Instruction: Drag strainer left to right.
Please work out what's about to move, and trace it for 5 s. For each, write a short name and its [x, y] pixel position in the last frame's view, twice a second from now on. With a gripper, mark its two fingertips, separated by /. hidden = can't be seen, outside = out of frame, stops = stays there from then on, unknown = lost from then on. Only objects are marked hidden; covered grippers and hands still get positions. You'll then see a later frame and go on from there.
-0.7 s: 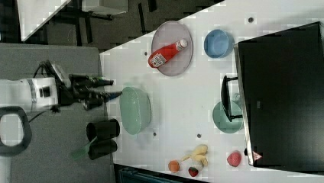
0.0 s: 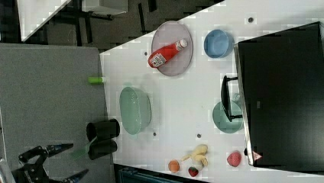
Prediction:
green oval strainer: [135, 110] [135, 110] [135, 110] [135, 110] [135, 110] [140, 109] [146, 108] [154, 106] [165, 108] [177, 110] [187, 111]
black robot gripper: [73, 145]/[89, 170] [91, 125]/[102, 142] [106, 113]/[114, 128] [119, 108]/[124, 125] [134, 104]/[136, 123] [144, 101]/[145, 121] [151, 97]/[153, 119] [160, 94]/[162, 117] [173, 96]/[175, 120] [187, 98]/[188, 123] [200, 97]/[200, 123]

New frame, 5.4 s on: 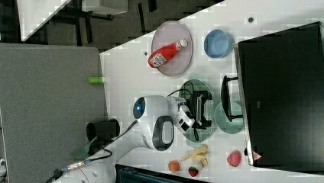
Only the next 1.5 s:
black robot gripper: [212, 97]/[211, 124] [181, 96]/[186, 119] [144, 102]/[150, 126] [101, 114]/[106, 142]

